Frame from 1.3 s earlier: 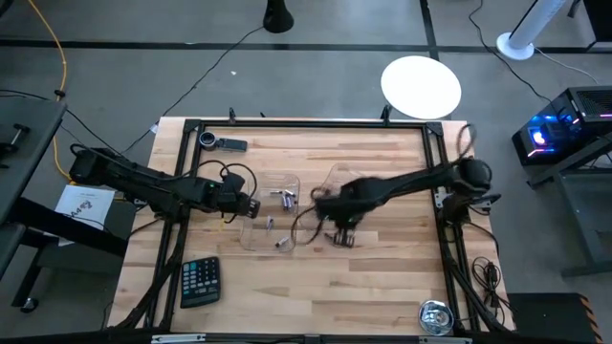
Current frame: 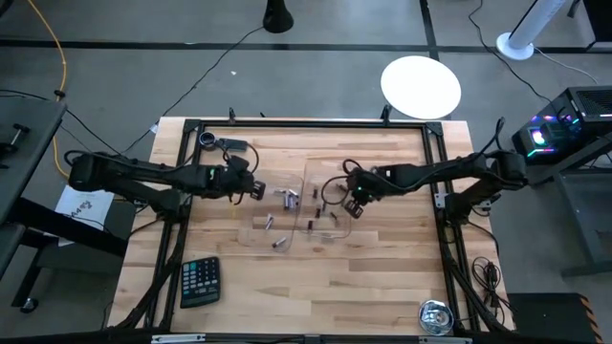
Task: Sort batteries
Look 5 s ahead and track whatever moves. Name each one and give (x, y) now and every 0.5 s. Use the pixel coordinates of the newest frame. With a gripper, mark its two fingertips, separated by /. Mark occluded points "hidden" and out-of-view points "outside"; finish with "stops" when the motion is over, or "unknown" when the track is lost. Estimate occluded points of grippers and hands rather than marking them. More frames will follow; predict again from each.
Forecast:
clear tray with silver batteries: (271, 212) (270, 211) (270, 209) (274, 205) (280, 191) stops
robot's left gripper: (254, 179)/(254, 179) (249, 171)/(249, 171) (217, 239)/(217, 239) (241, 253)/(241, 253) (262, 243)/(262, 243) (255, 225)/(255, 225) (257, 205)/(257, 205) (255, 200)/(255, 200) (255, 201)/(255, 201) (243, 194)/(243, 194) (237, 186)/(237, 186)
robot's right gripper: (352, 195)/(352, 195) (363, 195)/(363, 195) (368, 194)/(368, 194) (367, 193)/(367, 193) (366, 203)/(366, 203) (379, 200)/(379, 200) (368, 193)/(368, 193) (384, 192)/(384, 192) (372, 189)/(372, 189) (377, 199)/(377, 199) (390, 185)/(390, 185)

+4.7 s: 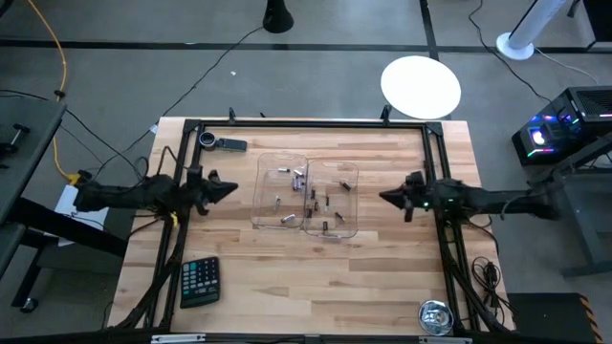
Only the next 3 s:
robot's right gripper: (379, 195)/(379, 195) (389, 187)/(389, 187) stops

